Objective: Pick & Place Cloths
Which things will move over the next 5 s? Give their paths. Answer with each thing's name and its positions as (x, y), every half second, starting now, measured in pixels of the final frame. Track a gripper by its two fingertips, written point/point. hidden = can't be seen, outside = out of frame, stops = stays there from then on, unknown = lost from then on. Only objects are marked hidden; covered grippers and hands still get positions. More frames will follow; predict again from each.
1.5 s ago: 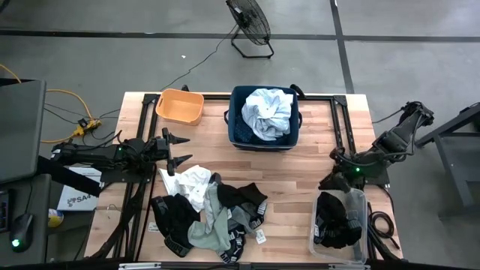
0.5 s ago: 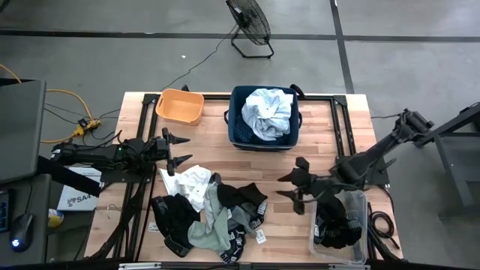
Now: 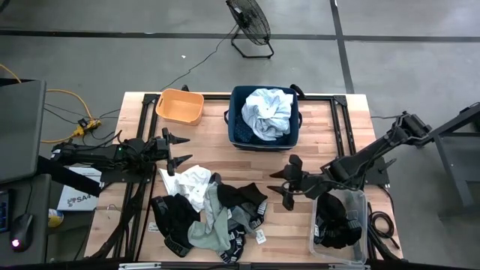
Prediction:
black socks: (241, 195) (241, 195) (241, 195) (241, 195) (241, 195) (241, 195) (241, 193) (242, 188) (243, 185) stops
robot's right gripper: (268, 186)/(270, 177) (267, 195)/(269, 187) (264, 210)/(269, 207) (260, 211)/(265, 208) (262, 216)/(267, 214) (256, 213)/(260, 210) (257, 213)/(258, 211) (256, 211)/(256, 211) (256, 212)/(256, 212) (255, 211)/(255, 210) (254, 210)/(251, 199)

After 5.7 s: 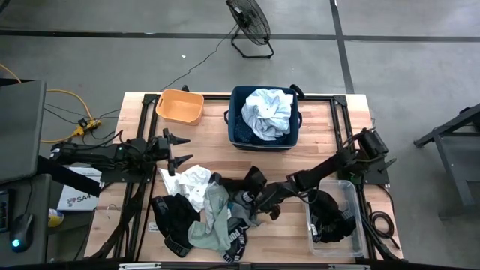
gray boxer briefs: (239, 221) (238, 221) (237, 221) (240, 216) (250, 187) (260, 159) (299, 151) (322, 173) (326, 192) (327, 200) (329, 205)
black socks: (243, 184) (242, 184) (241, 183) (241, 181) (247, 179) (251, 172) (249, 169) stops
pale green socks: (212, 223) (212, 223) (211, 224) (212, 222) (226, 208) (239, 198) stops
gray sock with teal toe: (238, 214) (237, 213) (237, 214) (240, 213) (252, 206) (262, 214) stops
robot's right gripper: (251, 206)/(246, 196) (246, 209)/(240, 198) (246, 211)/(241, 203) (243, 203)/(243, 203) (257, 173)/(257, 172) (276, 142)/(276, 142) (315, 130)/(315, 130) (342, 151)/(342, 151) (338, 175)/(338, 175) (344, 198)/(344, 198) (332, 214)/(332, 214)

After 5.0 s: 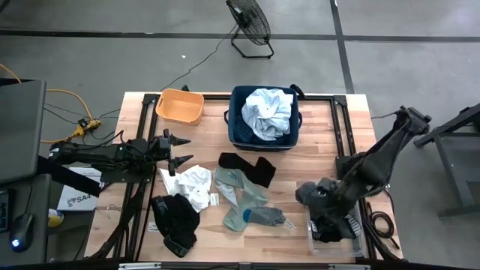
robot's right gripper: (332, 214)/(332, 214) (325, 216)/(325, 216) (326, 214)/(326, 213) (338, 211)/(338, 211) (341, 210)/(341, 210) (342, 219)/(346, 209) (338, 213)/(343, 204) (327, 200)/(329, 188) (349, 218)/(352, 208) (341, 208)/(342, 198) (319, 188)/(320, 176)

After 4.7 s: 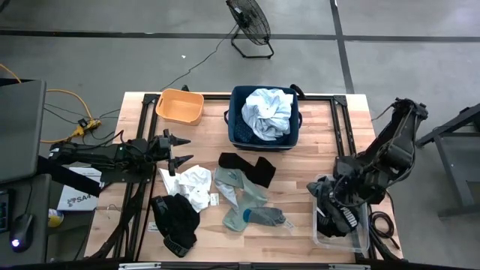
gray boxer briefs: (335, 204) (335, 205) (336, 208) (338, 211) stops
robot's right gripper: (332, 198)/(332, 187) (317, 193)/(318, 181) (320, 197)/(321, 188) (336, 205)/(336, 205) (336, 217)/(336, 217) (342, 218)/(342, 217) (339, 222)/(339, 221) (337, 217)/(337, 215) (341, 218)/(343, 212) (352, 210)/(354, 205) (333, 186)/(331, 180)

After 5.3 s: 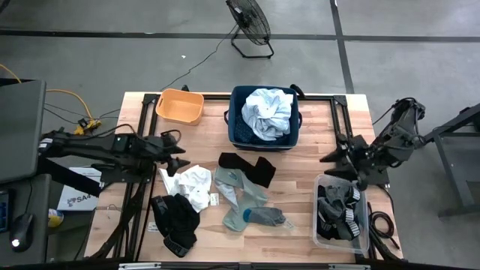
white underwear: (186, 183) (186, 183) (186, 183) (186, 183) (189, 183) (198, 176) (219, 163) (231, 153) (234, 147) (236, 141) (237, 140)
robot's left gripper: (185, 152)/(190, 162) (173, 167)/(183, 174) (177, 176)/(186, 183) (180, 182)/(189, 189) (184, 186)/(185, 187) (191, 177)/(191, 178) (208, 156)/(208, 157) (226, 158)/(226, 158) (229, 146)/(229, 147) (230, 132)/(230, 132) (232, 139)/(232, 139)
robot's right gripper: (324, 174)/(320, 163) (307, 169)/(308, 158) (288, 180)/(291, 170) (276, 181)/(280, 171) (274, 182)/(278, 172) (274, 182)/(278, 172) (272, 175)/(277, 166) (264, 172)/(268, 160) (258, 169)/(258, 155) (246, 171)/(248, 148) (233, 146)/(242, 127)

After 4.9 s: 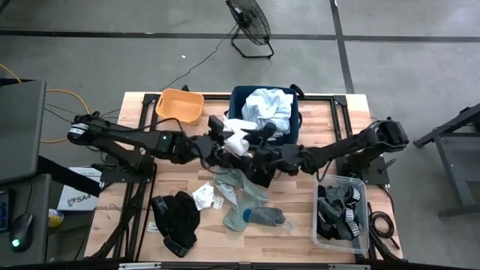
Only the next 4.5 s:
white underwear: (237, 137) (239, 151) (239, 155) (239, 155) (269, 156) (307, 180) (335, 211) (347, 218) hidden hidden
robot's left gripper: (232, 134)/(232, 135) (235, 154)/(235, 155) (235, 154)/(235, 155) (235, 144)/(233, 155) (217, 136)/(219, 153) (209, 136)/(211, 153) (206, 142)/(207, 158) (204, 145)/(206, 162) stops
robot's right gripper: (233, 149)/(241, 130) (231, 156)/(236, 137) (236, 155)/(237, 152) (238, 154)/(239, 153) (267, 151)/(268, 149) (303, 180)/(303, 178) (331, 219)/(332, 218) (343, 211)/(344, 209) (336, 211)/(337, 209) (331, 209)/(332, 208)

